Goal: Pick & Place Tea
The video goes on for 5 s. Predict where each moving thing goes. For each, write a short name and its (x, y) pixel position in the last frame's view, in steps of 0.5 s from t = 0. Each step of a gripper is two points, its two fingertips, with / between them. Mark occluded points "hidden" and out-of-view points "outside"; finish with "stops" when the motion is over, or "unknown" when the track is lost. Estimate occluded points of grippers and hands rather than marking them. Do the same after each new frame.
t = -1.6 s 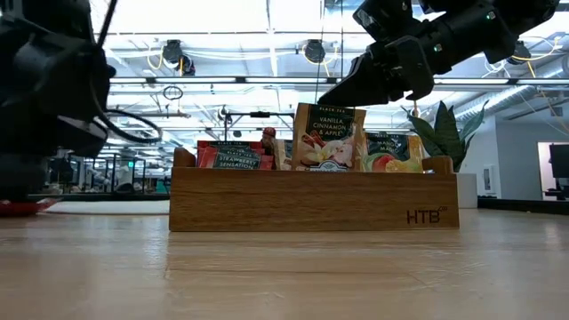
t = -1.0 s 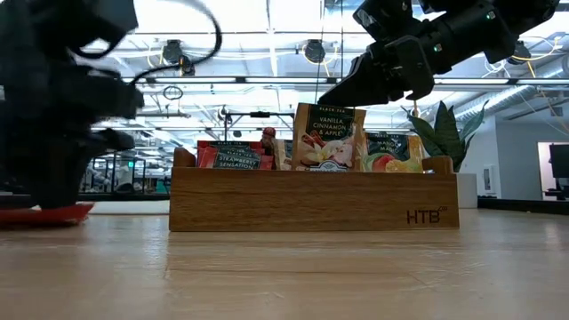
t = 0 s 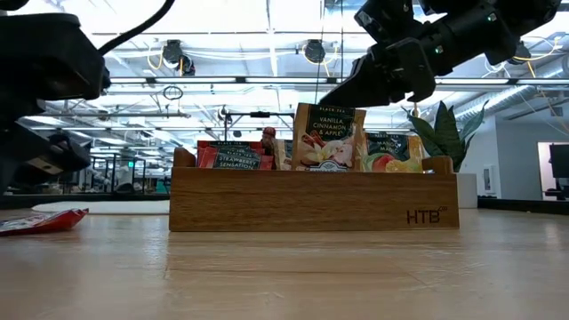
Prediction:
red strawberry tea packet: (37, 222) (37, 222) (49, 221) (77, 218) (100, 216) (100, 216) (100, 216) (100, 215) (108, 196) (201, 90) (230, 73)
robot's left gripper: outside outside (7, 255)/(7, 255) outside (70, 193)/(70, 194) (99, 172)/(86, 173) (102, 189)/(100, 189) (82, 226)/(76, 233) (81, 216)/(80, 217) (192, 86)/(192, 86) (212, 82)/(212, 83)
robot's right gripper: (316, 106)/(316, 106) (317, 108)/(317, 108) (317, 108)/(317, 108) (317, 108)/(317, 108) (317, 107)/(317, 107) (317, 107)/(317, 107) (317, 107)/(317, 107) (317, 107)/(317, 107) (317, 107)/(317, 107) (293, 95)/(293, 95) (275, 69)/(275, 77)

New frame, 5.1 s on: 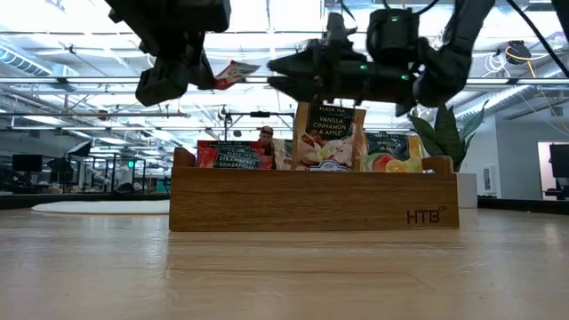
red strawberry tea packet: (232, 76) (237, 70) (242, 64) (243, 67) (230, 132) (221, 168) (222, 171) stops
robot's left gripper: (213, 86)/(213, 87) (220, 94)/(220, 95) (224, 101)/(223, 106) (205, 74)/(204, 79) (200, 71)/(200, 70) (201, 80)/(201, 80) stops
robot's right gripper: (267, 67)/(267, 79) (252, 68)/(252, 83) (250, 74)/(250, 74) (256, 37)/(256, 37) (235, 112)/(235, 112) (230, 150)/(230, 150) (226, 133)/(228, 133) (232, 54)/(234, 57) (260, 111)/(264, 108) (278, 164)/(281, 166) (275, 203)/(279, 207)

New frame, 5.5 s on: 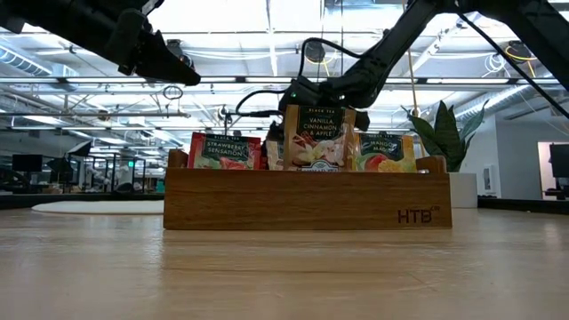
red strawberry tea packet: hidden hidden hidden (220, 126) (245, 105) (262, 91) (262, 85) (262, 86) (261, 86) (236, 99) (219, 115)
robot's left gripper: (202, 81)/(203, 81) (202, 81)/(203, 81) (202, 81)/(203, 81) (202, 81)/(203, 81) (205, 74)/(206, 73) (210, 68)/(214, 66) (236, 89)/(243, 81) (247, 88)/(256, 78) (250, 84)/(253, 81) (239, 91)/(239, 91) (206, 108)/(206, 108)
robot's right gripper: (272, 208)/(273, 210) (261, 200)/(261, 200) (247, 182)/(247, 182) (235, 145)/(235, 145) (271, 108)/(271, 108) (279, 104)/(279, 104) (279, 99)/(279, 99) (278, 101)/(278, 101) (278, 101)/(278, 101) (276, 108)/(276, 108) (248, 103)/(248, 103)

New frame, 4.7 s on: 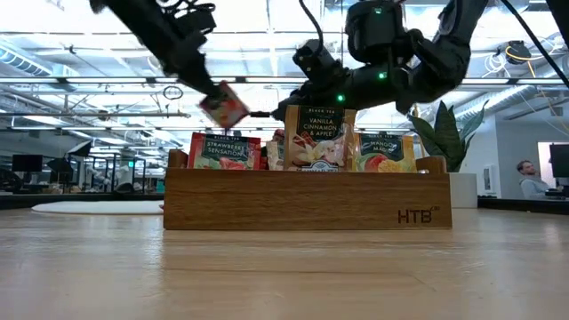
red strawberry tea packet: (224, 106) (216, 122) (220, 120) (223, 118) (216, 117) (208, 116) (204, 117) (215, 124) (227, 110) (222, 130) (227, 131)
robot's left gripper: (222, 98)/(222, 98) (213, 111)/(213, 111) (218, 108)/(218, 108) (221, 107)/(221, 107) (212, 61)/(212, 61) (212, 60)/(213, 59) (209, 68)/(210, 66) (209, 67)/(210, 66) (209, 68)/(210, 67) (207, 72)/(208, 70) (207, 74)/(207, 73)
robot's right gripper: (273, 114)/(273, 114) (238, 84)/(239, 85) (225, 102)/(228, 107) (224, 99)/(225, 99) (224, 71)/(224, 71) (222, 31)/(222, 31) (216, 99)/(216, 99) (234, 119)/(234, 119) (250, 102)/(250, 102) (245, 122)/(245, 122) (248, 118)/(248, 118)

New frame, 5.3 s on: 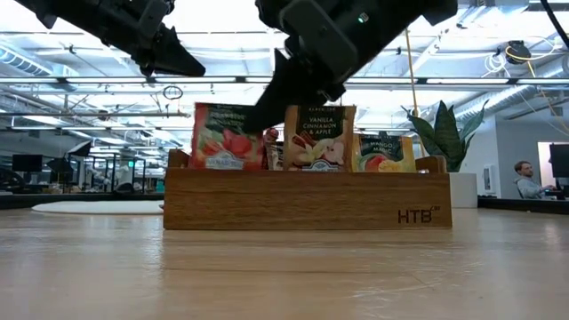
red strawberry tea packet: (228, 144) (226, 153) (225, 159) stops
tan vanilla cinnamon tea packet: (319, 146) (342, 170) (344, 168) (345, 166) (344, 166) (343, 177) (343, 205) (342, 233) (325, 231) (319, 231) (318, 231)
robot's left gripper: (207, 74)/(207, 73) (205, 77)/(206, 76) (205, 77)/(206, 76) (204, 79)/(205, 78) (202, 84)/(203, 83) (201, 85)/(202, 84) (201, 85)/(202, 84) (201, 85)/(202, 85) (200, 87)/(201, 86) stops
robot's right gripper: (246, 133)/(246, 133) (245, 145)/(245, 145) (228, 127)/(235, 128) (291, 99)/(278, 82) (365, 170)/(338, 131) (360, 191)/(341, 158) (339, 166)/(327, 134) (333, 177)/(316, 150) (352, 268)/(327, 242) (354, 255)/(353, 254) (311, 129)/(307, 128)

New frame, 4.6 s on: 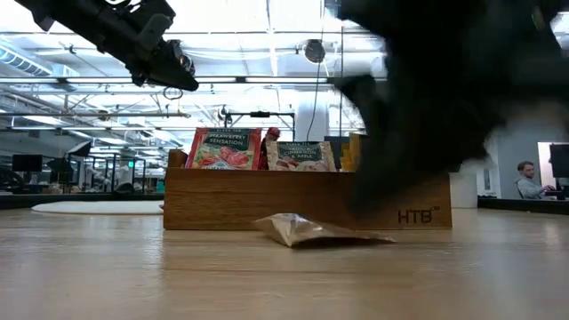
tan vanilla cinnamon tea packet: (318, 231) (318, 231) (319, 236) (320, 227) (312, 200) (304, 174) (300, 164) (296, 164) (296, 164) (296, 178) (297, 168)
wooden tea box: (308, 195) (308, 195) (302, 195) (300, 195) stops
robot's left gripper: (199, 89)/(200, 88) (198, 91)/(199, 90) (196, 93)/(197, 92) (195, 96)/(196, 95) (195, 96)/(196, 95) (192, 100)/(193, 99) stops
robot's right gripper: (348, 218)/(348, 218) (308, 179)/(297, 172) (315, 285)/(294, 266) (297, 196)/(296, 196) (289, 133)/(289, 133) (269, 166)/(269, 166) (264, 144)/(271, 136) (277, 100)/(288, 91) (288, 111)/(288, 111) (293, 194)/(293, 194) (291, 157)/(291, 157)

